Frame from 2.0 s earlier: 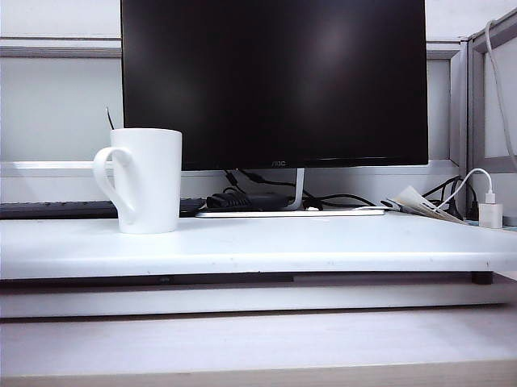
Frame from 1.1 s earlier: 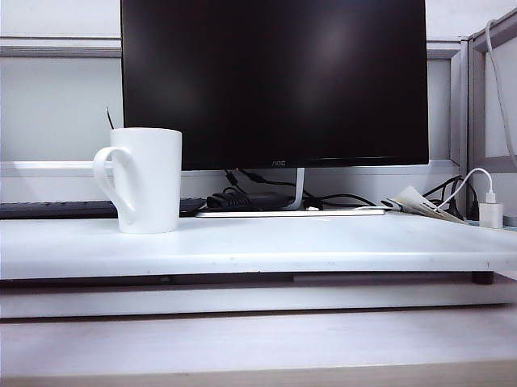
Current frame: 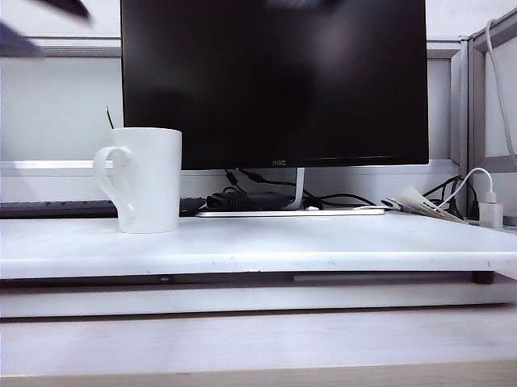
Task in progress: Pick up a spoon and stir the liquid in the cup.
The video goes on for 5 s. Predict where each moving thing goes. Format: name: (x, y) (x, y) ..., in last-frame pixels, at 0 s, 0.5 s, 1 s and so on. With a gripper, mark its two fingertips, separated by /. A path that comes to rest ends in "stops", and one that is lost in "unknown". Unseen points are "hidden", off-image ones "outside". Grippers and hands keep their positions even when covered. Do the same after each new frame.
metal spoon: (131, 167) (131, 167) (131, 167) (131, 167) (133, 165) (140, 153) (155, 137) (164, 140) (161, 147) (162, 144) (162, 137)
robot's left gripper: (41, 54)/(89, 20) (6, 95)/(68, 90) (15, 120)/(75, 115) (11, 125)/(72, 120) (8, 130)/(68, 127) (7, 132)/(67, 128) (8, 130)/(68, 126) (16, 122)/(75, 117) (33, 116)/(89, 107) (80, 95)/(131, 78) (80, 99)/(131, 81)
robot's right gripper: outside (101, 16)/(142, 47) (87, 76)/(129, 99) (83, 110)/(125, 125) (98, 117)/(105, 119) (99, 112)/(102, 113) (133, 78)/(135, 79) (155, 85)/(157, 86) (151, 88)/(153, 89) (127, 83)/(129, 85) (153, 76)/(156, 77)

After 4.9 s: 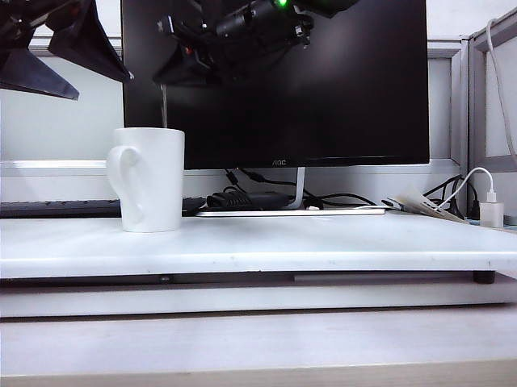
metal spoon: (165, 138) (147, 132) (154, 143) (164, 155) (157, 149) (162, 148) (160, 159) (164, 149) (155, 150) (167, 156) (170, 156)
white mug: (149, 179) (150, 179) (153, 179) (156, 179) (156, 179) (156, 179) (156, 179) (158, 179) (158, 179) stops
robot's left gripper: (81, 98)/(131, 81) (77, 101)/(128, 85) (74, 107)/(126, 92) (70, 108)/(123, 94) stops
robot's right gripper: (155, 82)/(158, 83) (135, 63)/(137, 64) (145, 106)/(148, 108) (146, 82)/(149, 83) (150, 106)/(152, 107) (145, 76)/(147, 77) (142, 98)/(145, 99) (159, 100)/(161, 100) (138, 86)/(140, 88) (165, 110)/(168, 111) (153, 94)/(156, 95)

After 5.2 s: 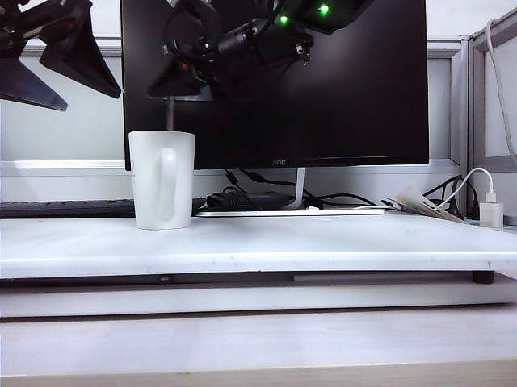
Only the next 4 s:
metal spoon: (169, 155) (155, 168) stops
robot's left gripper: (69, 110)/(122, 96) (70, 101)/(122, 87) outside outside outside outside outside outside outside
robot's right gripper: (149, 93)/(159, 96) (140, 74)/(172, 86) outside outside outside (478, 46)/(499, 62) (502, 144)/(505, 145) (504, 141)/(508, 143) outside

